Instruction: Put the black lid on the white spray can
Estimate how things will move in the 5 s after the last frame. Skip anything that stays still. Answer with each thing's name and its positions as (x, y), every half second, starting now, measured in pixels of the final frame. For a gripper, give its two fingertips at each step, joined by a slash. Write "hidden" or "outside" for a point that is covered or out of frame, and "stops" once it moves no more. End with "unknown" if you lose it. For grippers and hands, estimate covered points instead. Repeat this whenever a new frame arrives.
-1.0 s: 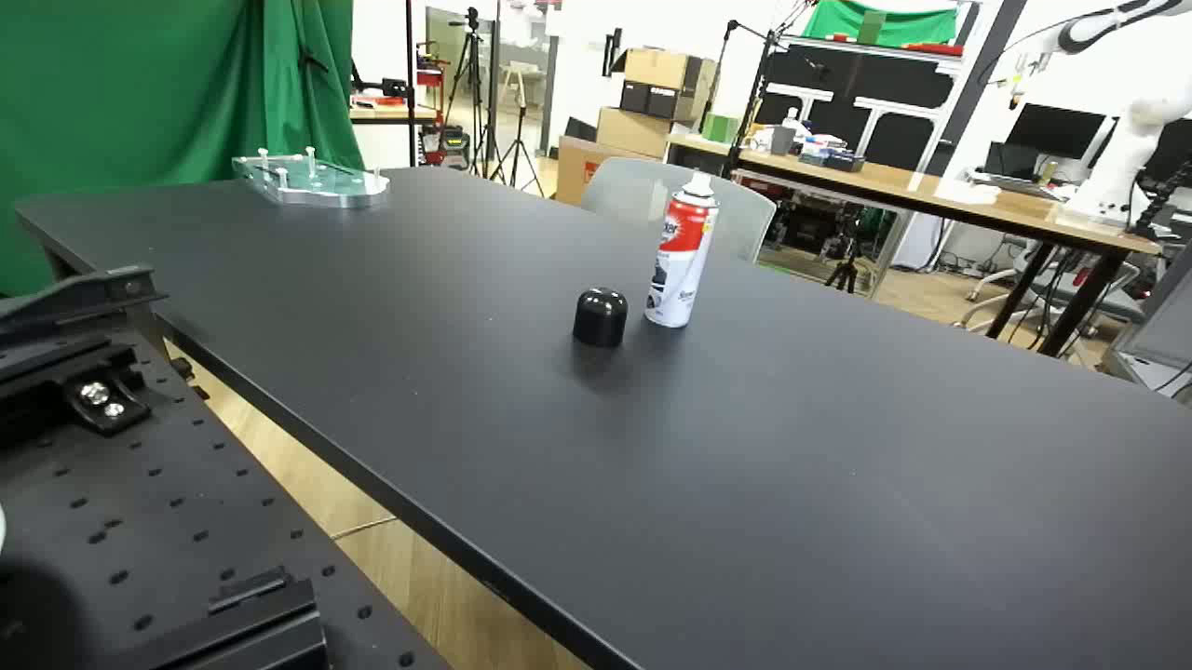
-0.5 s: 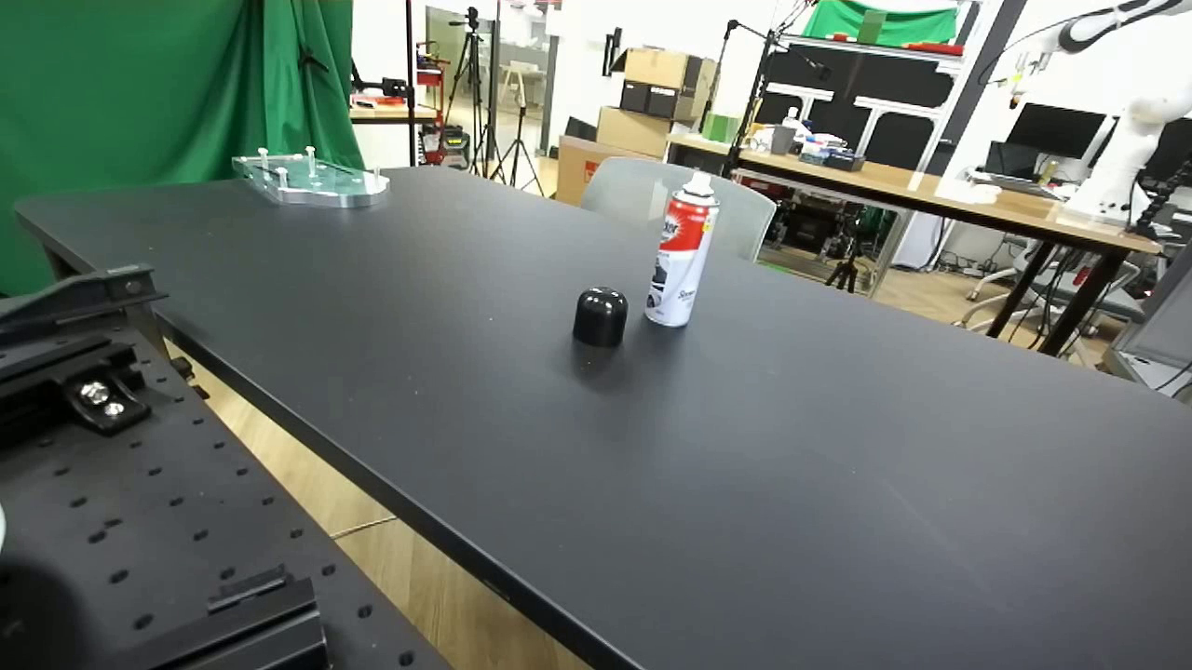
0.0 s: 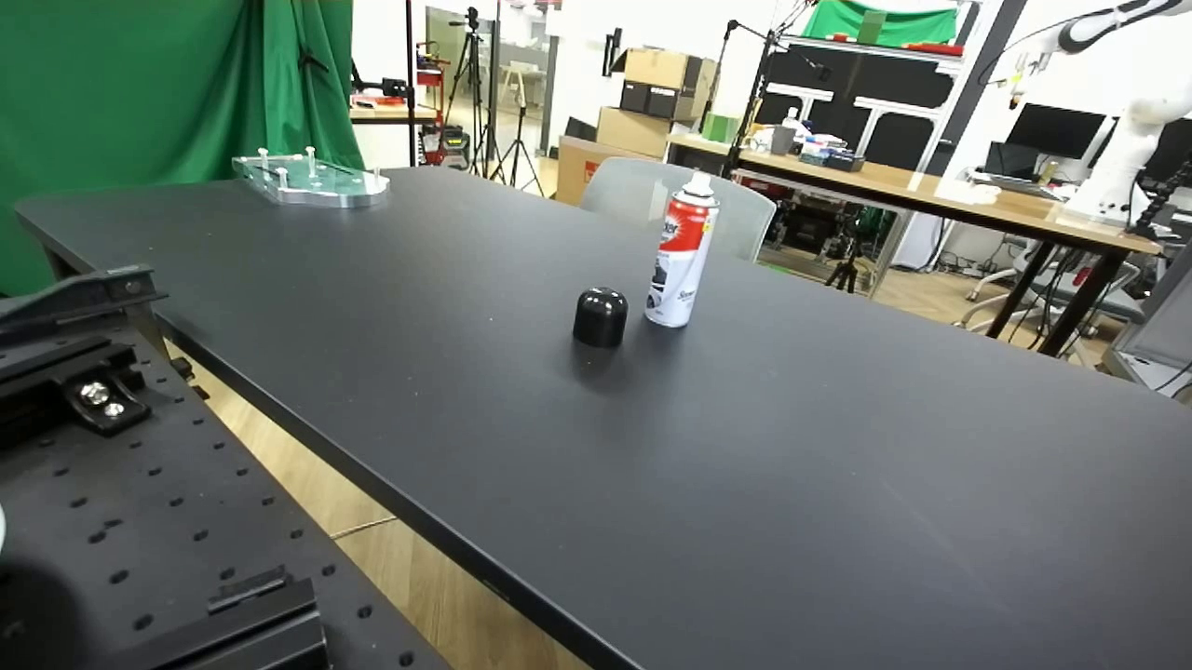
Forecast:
black lid: (600, 316) (600, 316) (600, 316) (600, 316) (600, 316) (600, 316) (603, 317) (613, 304) (627, 258) (667, 196) (706, 134)
gripper: outside (689, 34)/(569, 36) (674, 167)/(586, 153) (636, 250)/(561, 229) (630, 269)/(555, 247) (632, 307)/(558, 281) (641, 320)/(577, 298) (638, 315)/(594, 301) (653, 255)/(605, 243) (680, 165)/(626, 156) (739, 135)/(681, 125)

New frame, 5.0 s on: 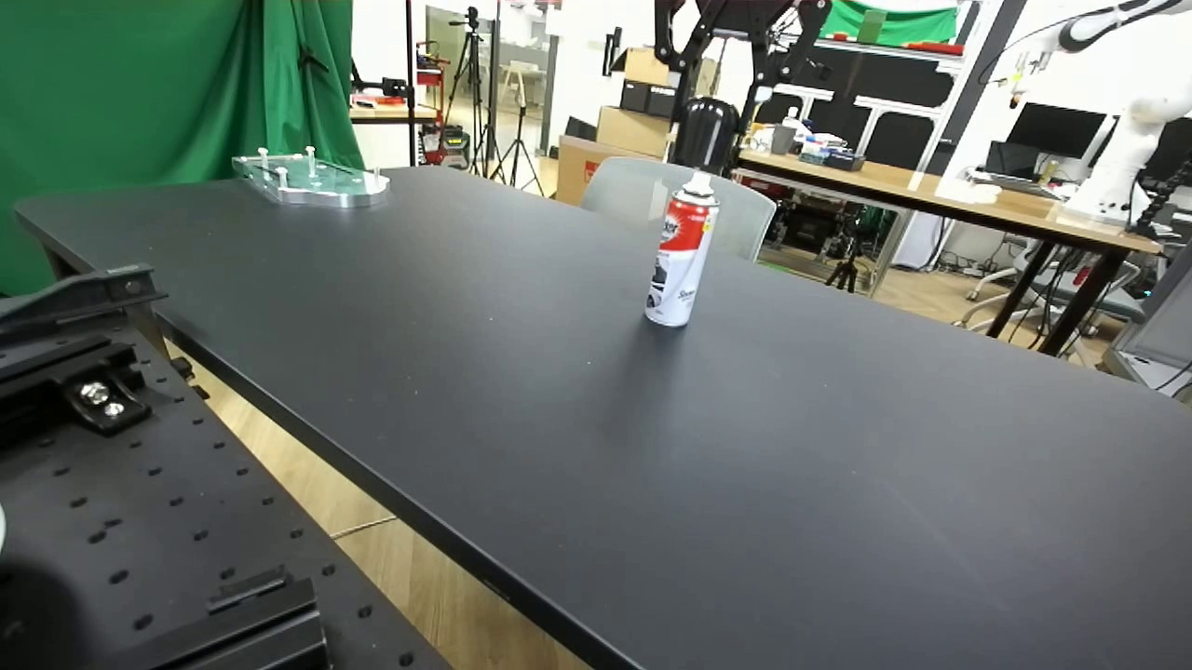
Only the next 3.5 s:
black lid: (706, 134) (714, 146) (702, 157) (699, 160) (702, 170) stops
gripper: (739, 135)/(681, 125) (745, 151)/(693, 141) (729, 160)/(682, 150) (724, 162)/(677, 152) (730, 171)/(682, 160) (731, 179)/(682, 168) (744, 179)/(665, 162) (751, 154)/(667, 140)

